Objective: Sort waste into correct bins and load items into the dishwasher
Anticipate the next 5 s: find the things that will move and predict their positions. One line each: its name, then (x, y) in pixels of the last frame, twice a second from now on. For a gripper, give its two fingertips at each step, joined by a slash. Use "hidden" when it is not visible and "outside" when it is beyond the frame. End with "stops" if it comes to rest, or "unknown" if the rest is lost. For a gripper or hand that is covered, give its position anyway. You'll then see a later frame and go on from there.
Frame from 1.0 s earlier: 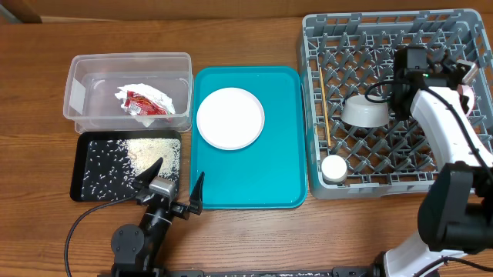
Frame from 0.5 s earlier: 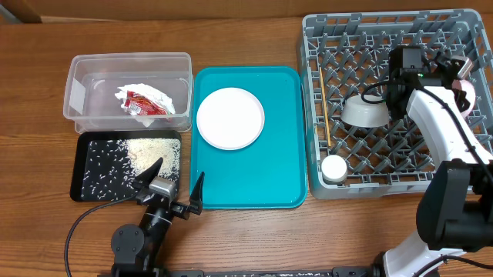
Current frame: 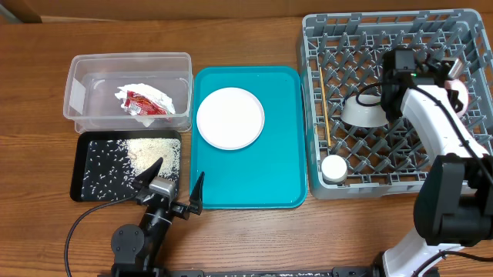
small pink bowl: (451, 98) hidden (411, 107) stops
pale pink plate: (230, 119) (230, 119) (230, 119) (233, 121) (299, 77) (353, 42) (358, 48) (351, 60) stops
robot's right gripper: (460, 110)/(460, 110) (401, 107)/(415, 109) (274, 108)/(287, 108) (261, 134)/(267, 135) (287, 111)/(287, 111) (394, 64)/(394, 64) (385, 61)/(386, 61) (340, 72)/(376, 74) (303, 137)/(351, 122) (373, 116)/(427, 116) (359, 155)/(401, 153)

